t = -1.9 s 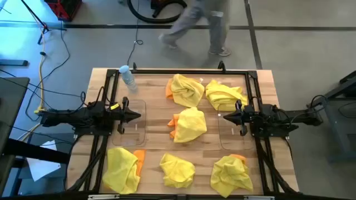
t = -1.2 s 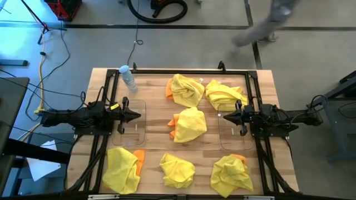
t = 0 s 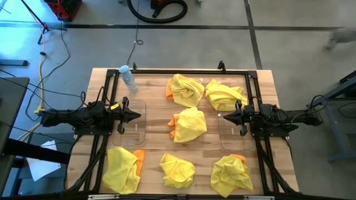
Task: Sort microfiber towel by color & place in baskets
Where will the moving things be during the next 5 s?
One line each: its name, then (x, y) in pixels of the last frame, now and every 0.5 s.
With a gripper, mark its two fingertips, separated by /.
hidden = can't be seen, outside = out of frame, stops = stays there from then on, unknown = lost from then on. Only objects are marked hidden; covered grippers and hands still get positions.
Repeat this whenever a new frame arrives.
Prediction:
robot's right gripper: (223, 117)/(223, 117) (223, 117)/(223, 117) (223, 117)/(223, 117) (223, 117)/(223, 117) (231, 100)/(231, 100) (233, 74)/(233, 74) (234, 76)/(234, 76) (224, 87)/(229, 84) (220, 97)/(223, 90) (220, 97)/(221, 93) (221, 92)/(221, 91)

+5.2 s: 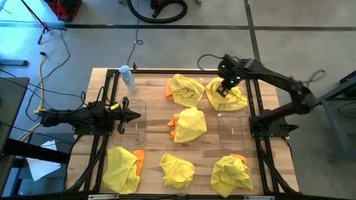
yellow microfiber towel: (225, 94) (229, 97) (233, 99) (236, 103) (237, 111) (237, 116) (236, 121) (234, 125) (232, 128) stops
robot's left gripper: (141, 116)/(141, 116) (141, 116)/(141, 116) (141, 116)/(141, 116) (141, 116)/(141, 116) (141, 116)/(141, 116) (141, 116)/(141, 116) (141, 116)/(141, 116) (141, 116)/(141, 116) (141, 116)/(141, 116) (140, 113)/(140, 113) (157, 112)/(157, 112)
robot's right gripper: (223, 87)/(223, 87) (238, 81)/(238, 81) (245, 87)/(245, 87) (246, 103)/(246, 103) (246, 111)/(246, 111) (234, 123)/(234, 123) (230, 126)/(230, 126) (227, 126)/(231, 126) (227, 128)/(232, 128) (232, 114)/(236, 113) (232, 116)/(236, 113)

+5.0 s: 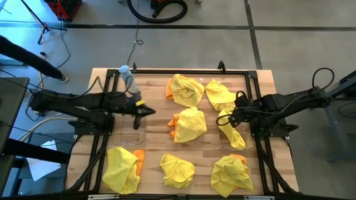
yellow microfiber towel: (190, 125) (190, 125) (190, 125) (190, 125) (191, 121) (194, 113) (192, 112) (191, 112) (211, 109) (240, 116) (235, 128)
robot's left gripper: (157, 112)/(157, 112) (181, 111)/(181, 111) (187, 121)/(188, 124) (186, 126)/(186, 130) (188, 121)/(188, 121) (190, 108)/(190, 108) (190, 107)/(190, 107) (191, 107)/(191, 107) (189, 106)/(190, 112) (186, 107)/(187, 113) (186, 106)/(187, 112)
robot's right gripper: (232, 116)/(236, 113) (232, 115)/(236, 111) (232, 115)/(236, 111) (227, 113)/(231, 110) (224, 115)/(227, 112) (203, 113)/(205, 107) (187, 114)/(189, 105) (188, 110)/(188, 110) (208, 104)/(208, 104) (240, 112)/(240, 112) (236, 128)/(236, 128)

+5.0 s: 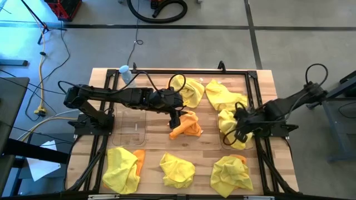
yellow microfiber towel: (235, 128) (235, 136) stops
orange microfiber towel: (185, 125) (185, 125) (185, 125) (185, 125) (185, 125) (185, 125) (185, 125) (185, 125) (185, 126) (180, 127) (157, 118)
robot's left gripper: (186, 106)/(187, 112) (186, 105)/(187, 110) (186, 102)/(187, 107) (185, 102)/(187, 107) (186, 103)/(187, 109) (186, 101)/(187, 106) (186, 101)/(188, 106) (188, 115)/(190, 119) (184, 123)/(186, 127) (186, 126)/(186, 126) (171, 115)/(171, 115)
robot's right gripper: (236, 128)/(236, 128) (235, 136)/(236, 135) (238, 132)/(240, 128) (231, 134)/(232, 129) (233, 136)/(234, 133) (235, 135)/(235, 134) (236, 123)/(236, 123) (236, 111)/(236, 110) stops

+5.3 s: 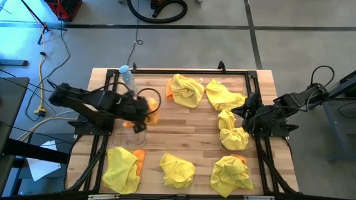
orange microfiber towel: (143, 113) (128, 116) (132, 119) stops
yellow microfiber towel: (187, 91) (187, 91) (187, 91) (187, 91) (187, 91) (187, 91) (187, 91) (187, 91) (187, 91) (209, 101) (225, 112)
robot's left gripper: (144, 111)/(144, 111) (132, 116)/(132, 116) (134, 117)/(134, 117) (132, 115)/(134, 119) (132, 109)/(134, 114) (140, 103)/(142, 108) (142, 101)/(144, 105) (141, 98)/(144, 102) (142, 101)/(144, 105) (142, 103)/(144, 108) (143, 106)/(144, 110)
robot's right gripper: (231, 111)/(231, 110) (226, 109)/(227, 109) (225, 102)/(225, 102) (222, 104)/(222, 103) (213, 104)/(214, 104) (187, 91)/(190, 88) (185, 89)/(189, 85) (188, 90)/(191, 87) (190, 87)/(190, 87) (207, 85)/(207, 85) (228, 101)/(228, 101)

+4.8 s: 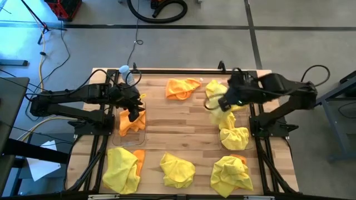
yellow microfiber towel: (222, 107) (230, 121) (230, 123) (231, 123) stops
robot's right gripper: (225, 94)/(225, 94) (237, 114)/(237, 114) (234, 118)/(234, 118) (233, 125)/(233, 125) (236, 122)/(239, 120) (231, 122)/(234, 120) (234, 126)/(237, 124) (234, 124)/(237, 122) (227, 106)/(230, 104) (221, 97)/(227, 94) (219, 98)/(226, 96)

